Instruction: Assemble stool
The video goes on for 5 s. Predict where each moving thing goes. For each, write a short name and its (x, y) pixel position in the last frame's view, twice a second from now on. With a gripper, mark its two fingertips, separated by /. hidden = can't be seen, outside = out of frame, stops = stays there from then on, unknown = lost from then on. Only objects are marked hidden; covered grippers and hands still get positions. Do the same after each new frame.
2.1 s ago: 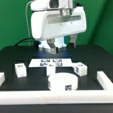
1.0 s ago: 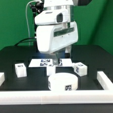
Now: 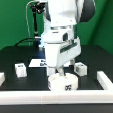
round white stool seat: (63, 82) (63, 82) (63, 82) (63, 82) (63, 82) (66, 83) (74, 84) (81, 85) (88, 86) (87, 86) (87, 85)
gripper: (63, 76)/(71, 70) (65, 77)/(72, 71) (65, 80)/(72, 74) (66, 79)/(71, 75) (69, 78)/(69, 77) (69, 77)/(69, 77) (80, 79)/(80, 79) (90, 81)/(90, 80) (90, 82)/(92, 79) (86, 74)/(91, 68) (82, 61)/(91, 57)

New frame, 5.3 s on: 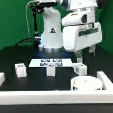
gripper: (82, 62)/(91, 58) (78, 62)/(92, 58) (75, 63)/(92, 60) (76, 62)/(93, 59) (77, 62)/(93, 59) (74, 65)/(89, 62) (73, 66)/(88, 63) (70, 64)/(86, 61) (74, 71)/(89, 67) (75, 74)/(90, 70) (79, 73)/(87, 71)

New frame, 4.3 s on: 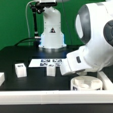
white stool leg: (80, 69) (80, 69) (80, 69) (80, 61) (80, 54) (81, 55) (83, 58) (89, 59) (92, 59) (94, 60) (99, 61)
gripper: (75, 72)/(90, 69) (77, 73)/(89, 71) (79, 73)/(86, 71) (78, 59)/(85, 57) (78, 57)/(86, 55) (79, 56)/(88, 54) (80, 58)/(89, 56) (89, 56)/(98, 53) (86, 55)/(96, 53) (90, 53)/(100, 51) (89, 53)/(99, 52)

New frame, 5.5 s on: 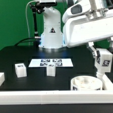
round white stool seat: (87, 85) (87, 85) (87, 85) (86, 85) (86, 85) (86, 85) (84, 85) (81, 86) stops
white stool leg: (103, 62) (101, 64) (99, 66) (98, 67) (98, 68) (98, 69) (96, 70) (93, 70) (92, 71) (89, 72) (87, 72)
gripper: (99, 57)/(110, 54) (99, 58)/(109, 55) (93, 61)/(103, 59) (90, 63)/(100, 60) (94, 62)/(104, 59) (94, 65)/(104, 62) (95, 66)/(105, 63) (88, 65)/(98, 63) (86, 66)/(101, 63) (80, 62)/(100, 58) (79, 56)/(100, 52)

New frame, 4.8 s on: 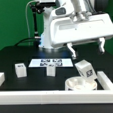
gripper: (78, 58)/(99, 54) (80, 56)/(100, 53) (78, 57)/(98, 54) (86, 57)/(104, 52) (89, 54)/(103, 49) (91, 54)/(101, 50) (94, 57)/(91, 55) (93, 61)/(86, 59) (90, 62)/(84, 60) (90, 61)/(84, 60) (86, 58)/(81, 56)

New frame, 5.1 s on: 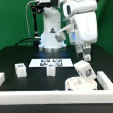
round white stool seat: (81, 86) (81, 86) (84, 86) (85, 85) (87, 85) (89, 84) stops
white stool leg: (86, 72) (86, 72) (86, 73) (91, 72) (95, 71) (99, 71) (96, 71) (96, 70) (98, 69) stops
gripper: (86, 60)/(81, 59) (88, 69)/(82, 65) (89, 67)/(86, 65) (89, 67)/(86, 65) (96, 67)/(97, 64) (104, 68)/(109, 64) (96, 68)/(104, 65) (96, 69)/(106, 66) (98, 69)/(108, 66) (99, 69)/(108, 67) (95, 66)/outside

